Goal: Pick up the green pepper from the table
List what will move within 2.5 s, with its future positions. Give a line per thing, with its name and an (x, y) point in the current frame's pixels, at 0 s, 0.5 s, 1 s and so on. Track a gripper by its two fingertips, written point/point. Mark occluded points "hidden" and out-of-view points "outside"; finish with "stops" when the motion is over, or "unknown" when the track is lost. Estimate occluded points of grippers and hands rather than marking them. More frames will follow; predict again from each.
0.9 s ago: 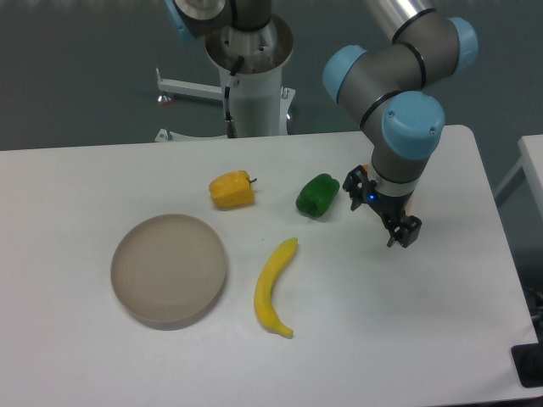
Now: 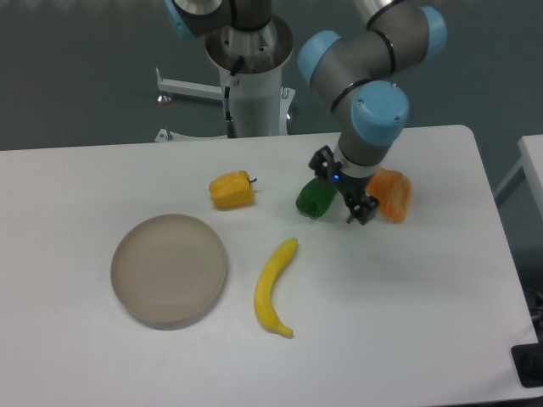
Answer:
green pepper: (317, 195) (317, 195) (319, 196) (322, 197) (348, 207) (365, 229)
gripper: (351, 217)/(321, 184) (328, 202)/(299, 171) (340, 209)/(310, 181) (330, 205)/(313, 189) (355, 201)/(349, 196) (380, 233)/(372, 227)

